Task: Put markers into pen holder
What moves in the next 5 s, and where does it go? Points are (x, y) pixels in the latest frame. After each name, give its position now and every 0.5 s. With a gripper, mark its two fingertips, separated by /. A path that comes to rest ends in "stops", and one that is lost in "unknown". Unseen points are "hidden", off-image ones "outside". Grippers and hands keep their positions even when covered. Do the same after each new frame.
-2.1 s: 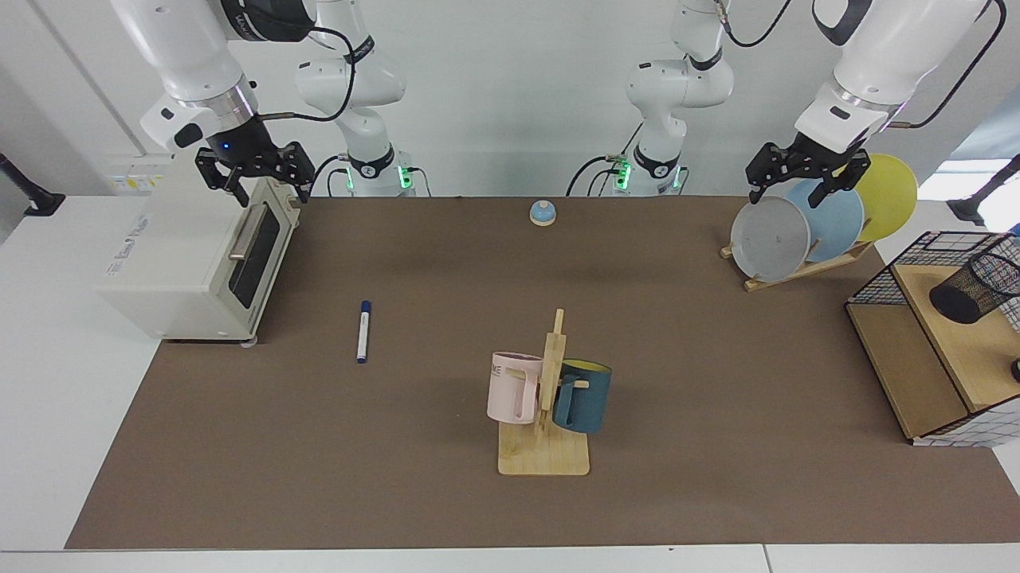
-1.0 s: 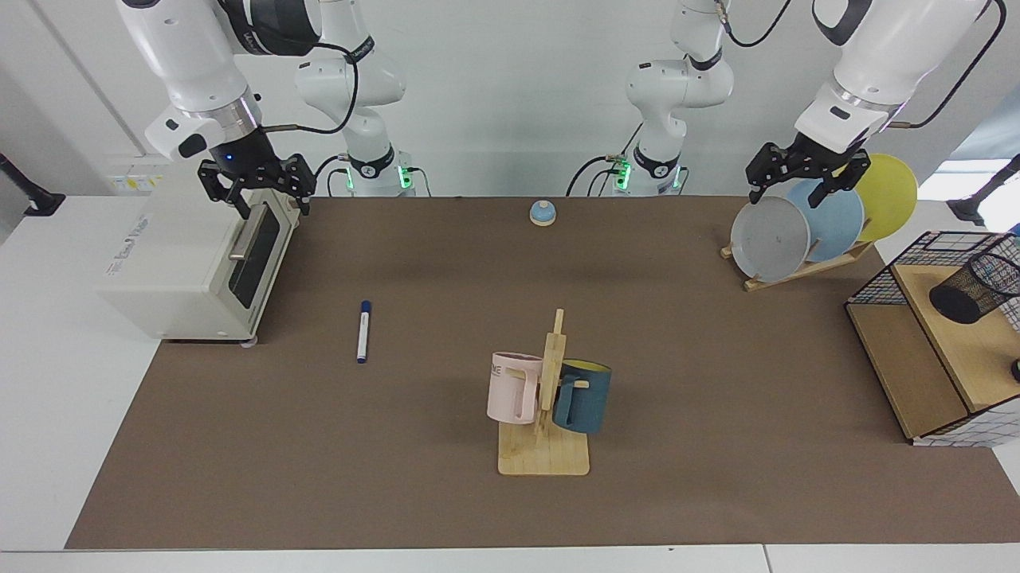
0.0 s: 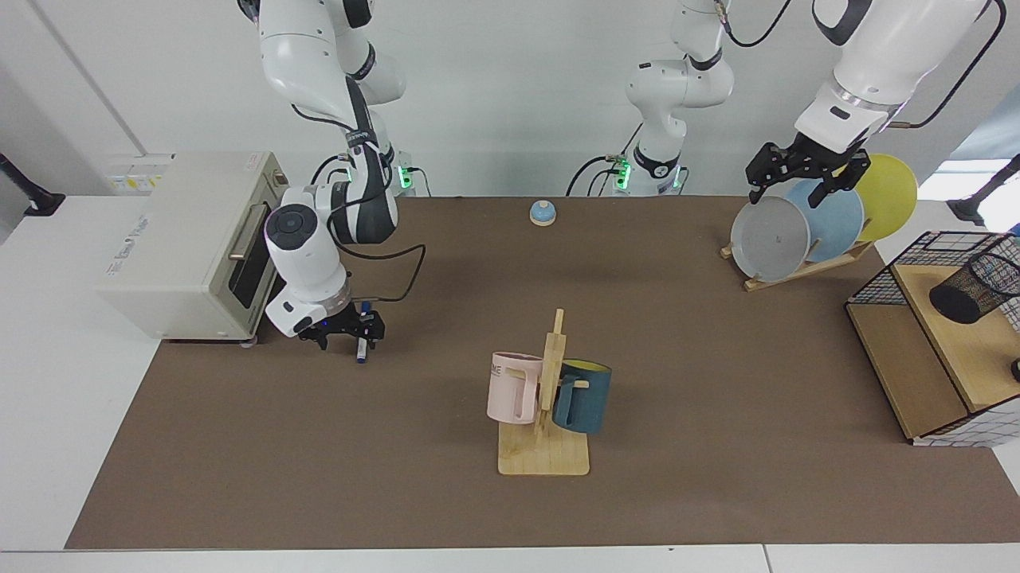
white marker with blue cap: (363, 331) (365, 332) (366, 333) (416, 320) (475, 283) (532, 243) (599, 229) (618, 218) (617, 218) (608, 210) (602, 210)
robot's left gripper: (752, 200)/(806, 204) (752, 200)/(806, 204) (743, 200)/(797, 204) (742, 200)/(796, 204) (750, 194)/(805, 210) (758, 185)/(802, 219) (708, 179)/(745, 214) (661, 157)/(687, 185) (632, 157)/(653, 181) (627, 190)/(651, 215) (620, 189)/(641, 213)
robot's right gripper: (326, 347)/(370, 347) (334, 346)/(376, 347) (354, 350)/(362, 351) (399, 340)/(405, 343) (457, 300)/(461, 306) (515, 253)/(517, 260) (578, 237)/(579, 244) (596, 227)/(597, 235) (595, 226)/(597, 234) (587, 219)/(589, 225) (584, 217)/(585, 224)

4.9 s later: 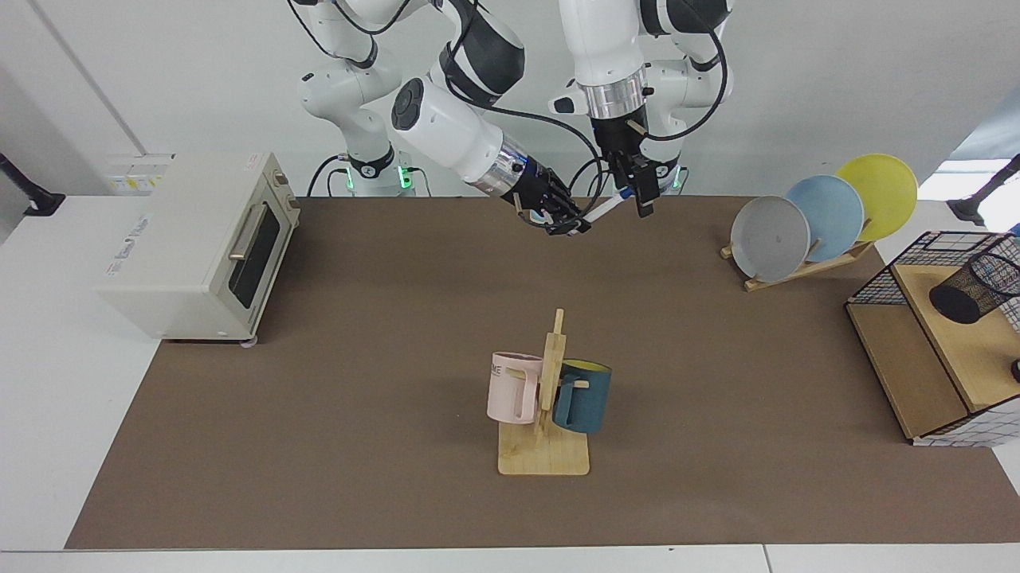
white marker with blue cap: (604, 209) (598, 213) (596, 215) (596, 215) (596, 213) (593, 209) (595, 212) (598, 216) (636, 228) (733, 240) (849, 231)
robot's left gripper: (623, 189)/(645, 214) (619, 198)/(629, 208) (618, 199)/(625, 205) (621, 201)/(627, 207) (621, 201)/(627, 207) (621, 202)/(627, 208) (622, 203)/(628, 208) (625, 204)/(630, 209) (652, 209)/(658, 214) (755, 219)/(764, 225) (867, 202)/(878, 206)
robot's right gripper: (584, 217)/(585, 224) (580, 220)/(583, 226) (579, 219)/(582, 227) (567, 196)/(584, 227) (562, 194)/(581, 224) (555, 193)/(577, 220) (541, 191)/(565, 215) (522, 194)/(548, 215) (436, 219)/(481, 225) (381, 240)/(434, 231) (276, 253)/(328, 254)

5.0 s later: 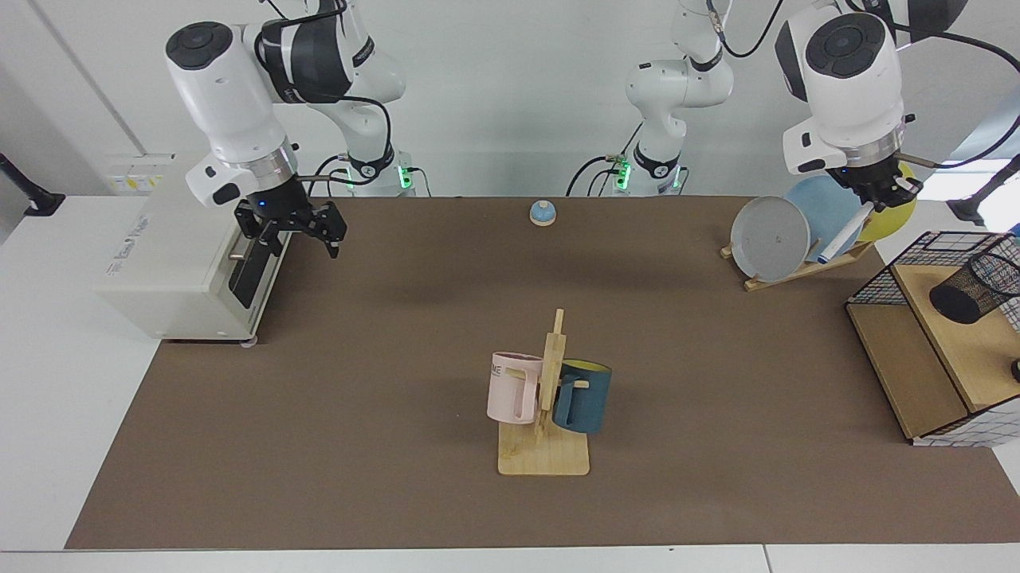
white marker with blue cap: (848, 231) (886, 220) (972, 198) hidden (1014, 259) (1012, 264) (1007, 270) (998, 276) (992, 280) stops
robot's left gripper: (866, 202)/(876, 206) (914, 187)/(925, 193) outside outside outside outside outside outside outside outside (1001, 185)/outside

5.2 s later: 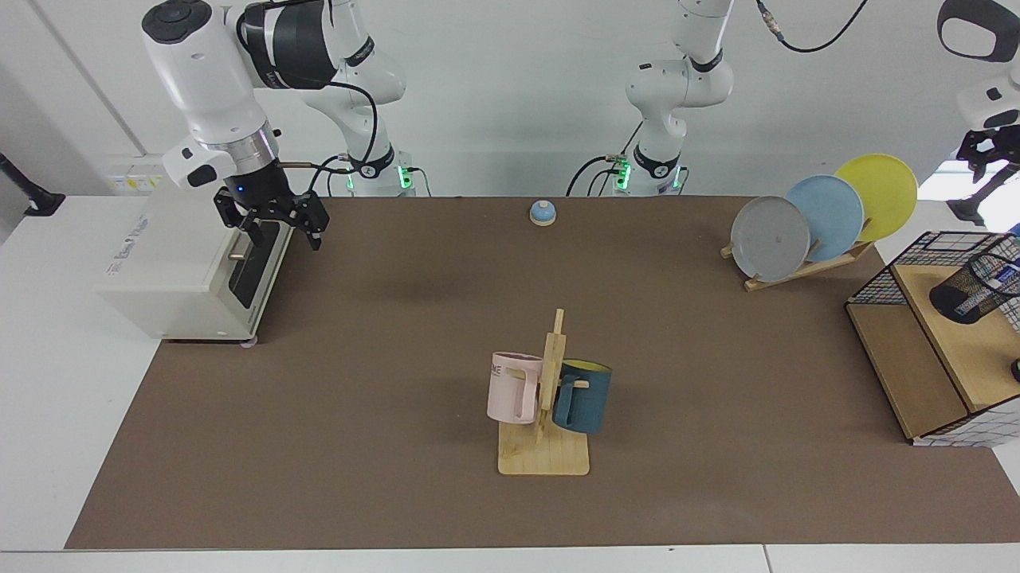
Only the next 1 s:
robot's left gripper: (970, 181)/outside (872, 198)/(935, 211) (786, 209)/(840, 211)

